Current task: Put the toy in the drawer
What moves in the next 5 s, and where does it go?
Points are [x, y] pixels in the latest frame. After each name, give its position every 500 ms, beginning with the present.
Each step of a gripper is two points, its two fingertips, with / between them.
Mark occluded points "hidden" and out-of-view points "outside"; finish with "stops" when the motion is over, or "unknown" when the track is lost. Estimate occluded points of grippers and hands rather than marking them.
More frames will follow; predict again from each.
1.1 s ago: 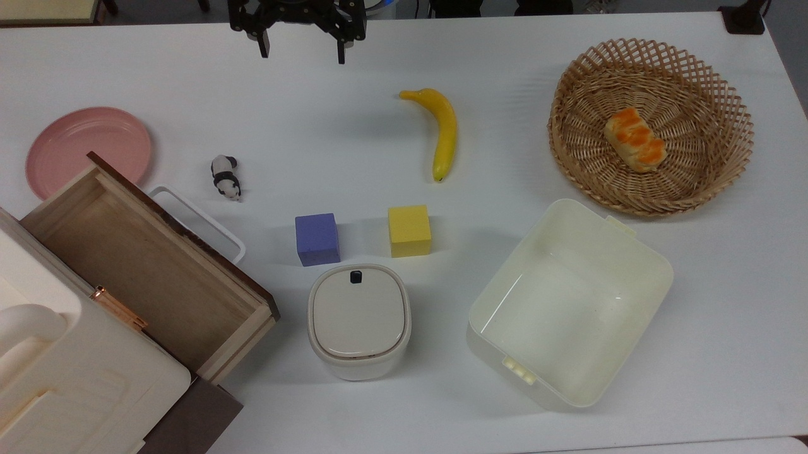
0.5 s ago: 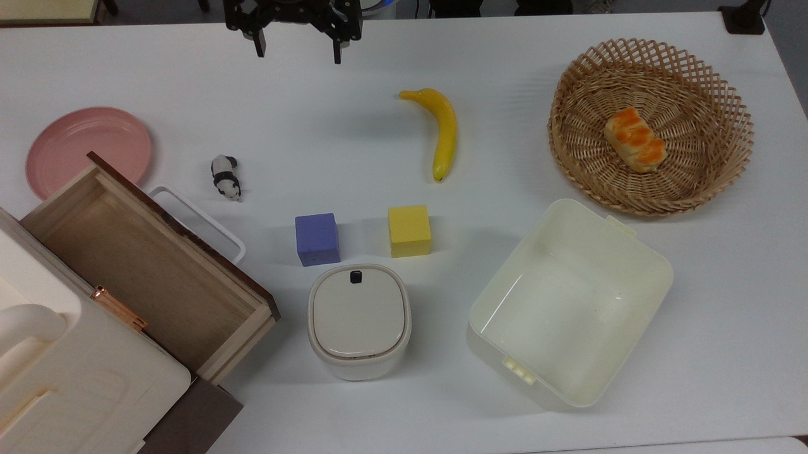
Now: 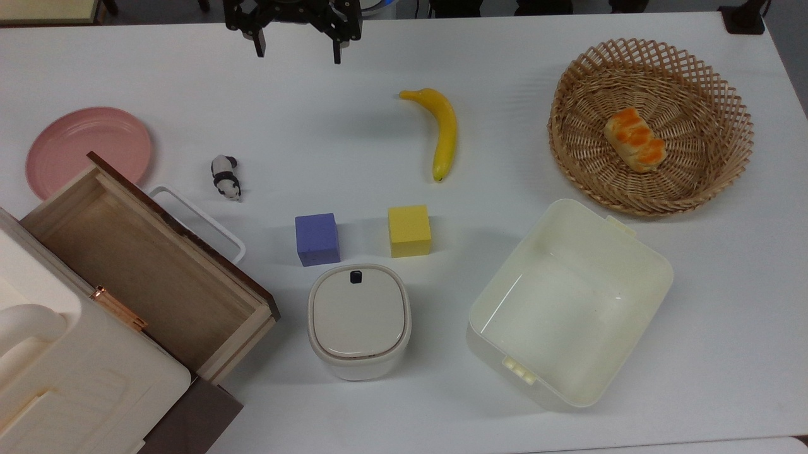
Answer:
gripper: [264, 53]/[334, 59] [264, 53]/[334, 59] [265, 50]/[334, 57] [265, 50]/[334, 57] [260, 50]/[330, 56] [216, 46]/[286, 46] [169, 39]/[238, 35] [170, 65]/[236, 58] [176, 117]/[234, 104] [184, 156]/[235, 143] [197, 172]/[234, 162]

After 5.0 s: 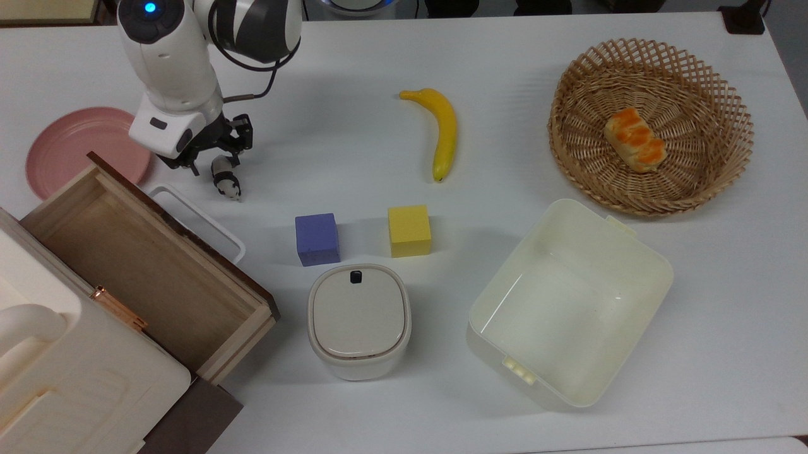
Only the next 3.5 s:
toy panda: [226, 178] [223, 178] [220, 162] [207, 130] [174, 142] [133, 219] [104, 260] [98, 262]
gripper: [196, 172]/[234, 162] [206, 172]/[228, 167] [204, 160]/[226, 155] [190, 113]/[215, 107] [151, 118]/[180, 110] [105, 210]/[135, 202] [72, 223]/[136, 206] [134, 191]/[204, 185]

